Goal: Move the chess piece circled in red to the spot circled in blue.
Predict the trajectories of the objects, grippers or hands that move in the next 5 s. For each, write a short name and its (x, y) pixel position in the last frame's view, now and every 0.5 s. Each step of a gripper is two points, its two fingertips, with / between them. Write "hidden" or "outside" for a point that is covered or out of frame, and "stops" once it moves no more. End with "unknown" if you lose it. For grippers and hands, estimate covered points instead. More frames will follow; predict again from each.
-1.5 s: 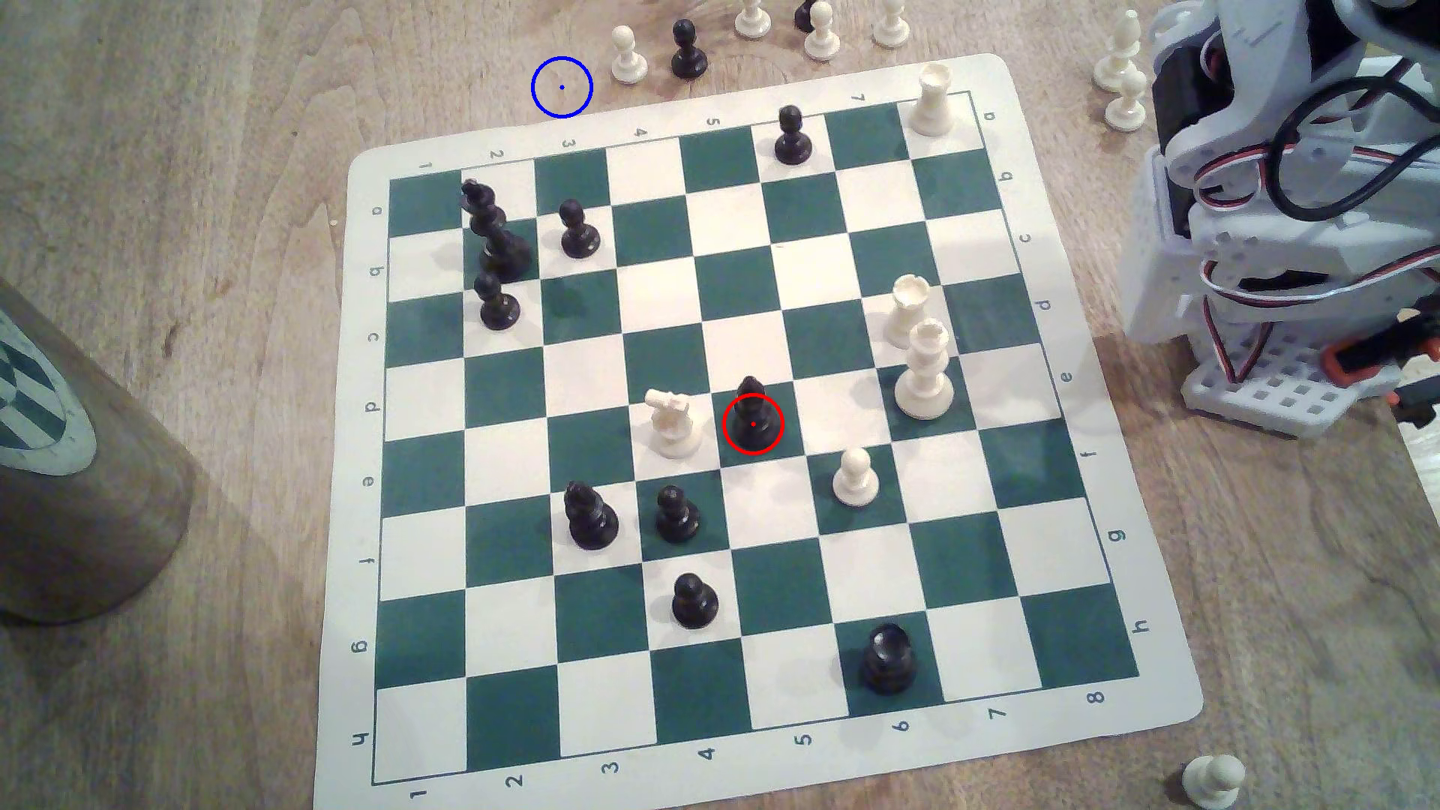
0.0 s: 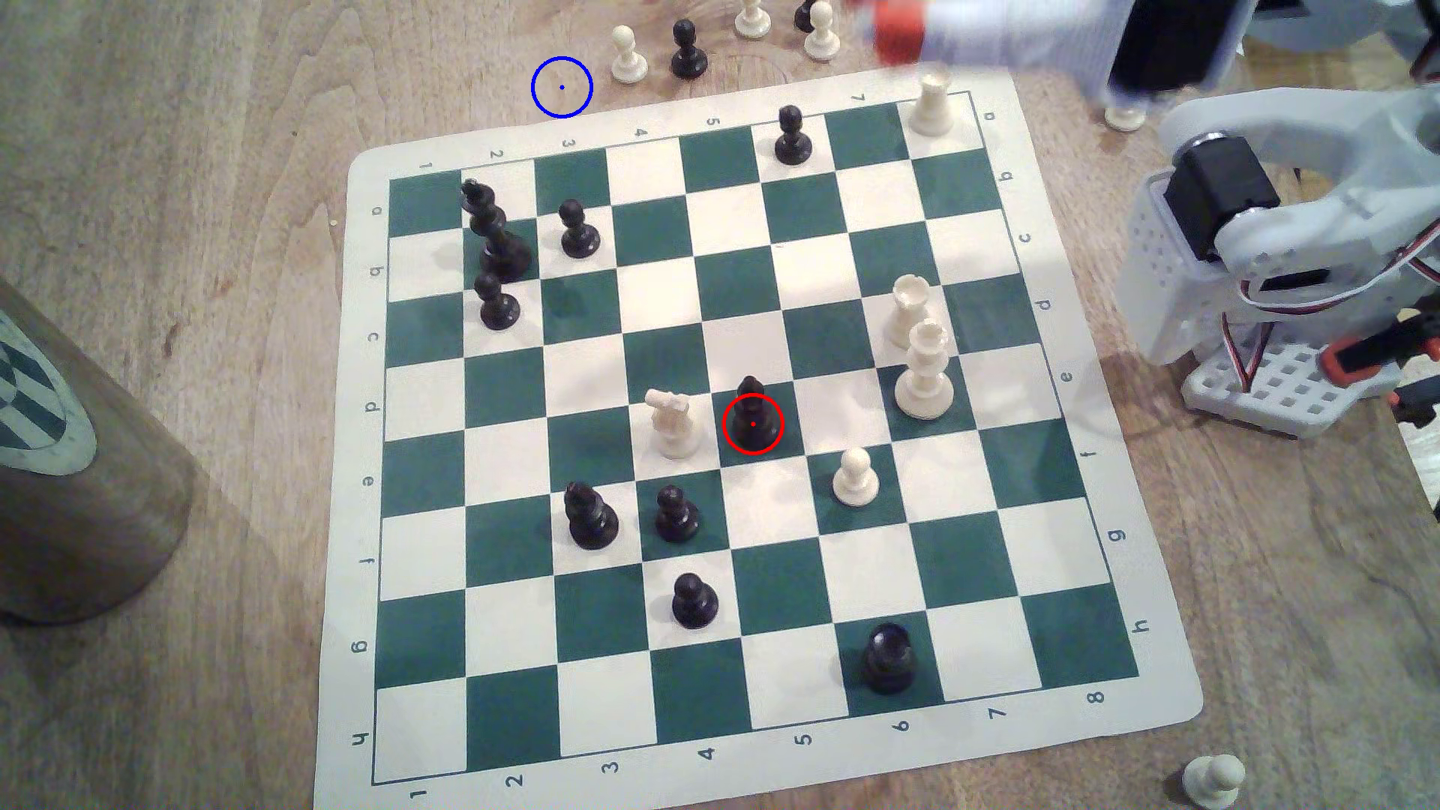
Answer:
black chess bishop: (756, 414) (756, 414) hidden hidden hidden (756, 414) (756, 414) (755, 413) (752, 410) (749, 407) (633, 267)
white robot gripper with red tips: (866, 47)/(864, 20) (799, 371)/(792, 326) (779, 407)/(782, 376) (760, 442)/(771, 426) (746, 467)/(764, 460) (755, 453)/(769, 436) (760, 446)/(765, 422) (758, 441)/(759, 414) (753, 435)/(754, 410) (747, 430)/(749, 405) (633, 280)/(635, 257)

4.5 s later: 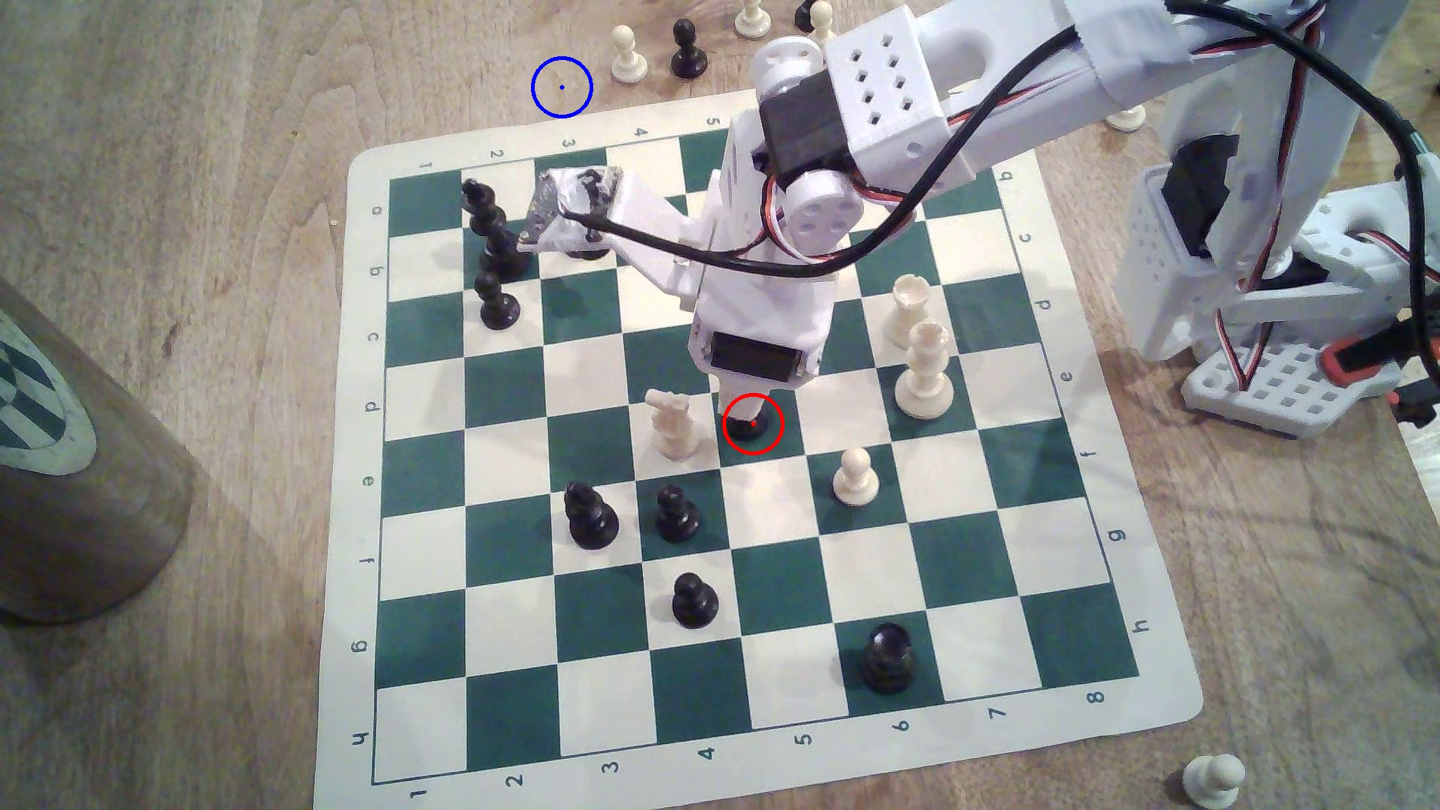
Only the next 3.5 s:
black chess bishop: (749, 407) (633, 267) (559, 118) (529, 38) (560, 86) stops
white robot gripper with red tips: (747, 430)/(749, 405) (633, 280)/(635, 257) (558, 129)/(562, 107) (524, 45)/(531, 25) (556, 95)/(562, 72) (565, 92)/(569, 72) (556, 100)/(547, 90) (547, 108)/(524, 108)

